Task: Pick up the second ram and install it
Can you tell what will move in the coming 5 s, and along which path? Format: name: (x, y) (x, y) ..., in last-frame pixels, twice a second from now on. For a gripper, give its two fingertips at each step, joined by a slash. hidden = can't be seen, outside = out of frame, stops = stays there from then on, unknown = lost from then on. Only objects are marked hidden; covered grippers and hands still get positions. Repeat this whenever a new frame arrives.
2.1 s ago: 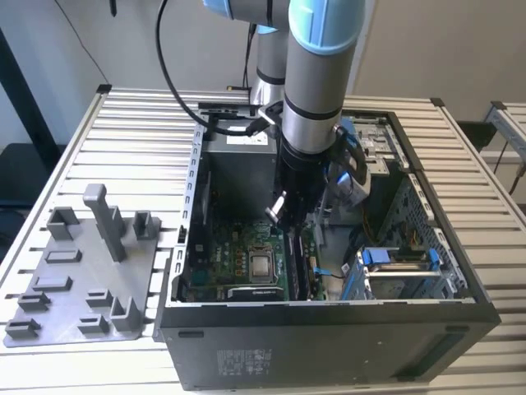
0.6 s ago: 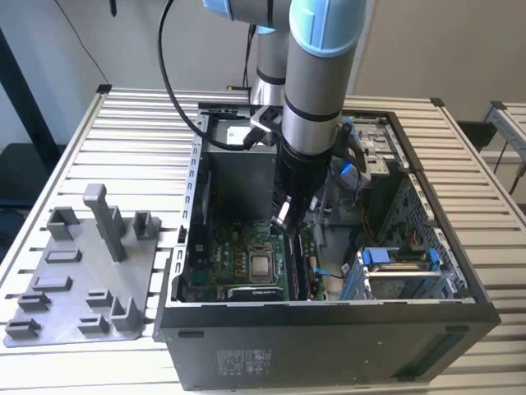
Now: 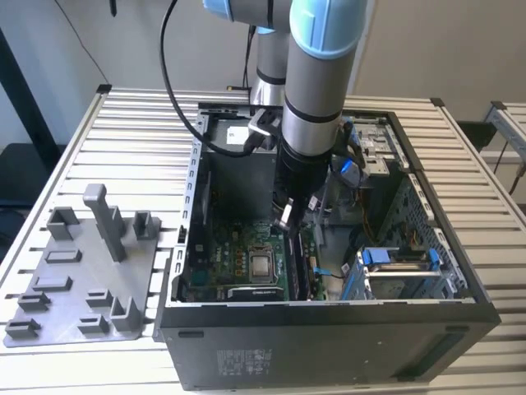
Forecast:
black robot gripper: (294, 235)/(297, 232) (295, 236)/(297, 233) (295, 236)/(297, 233) (296, 236)/(298, 233) (296, 237)/(298, 234) (296, 238)/(298, 235) (297, 239)/(298, 235) (299, 240)/(299, 236) (300, 240)/(300, 237) stops

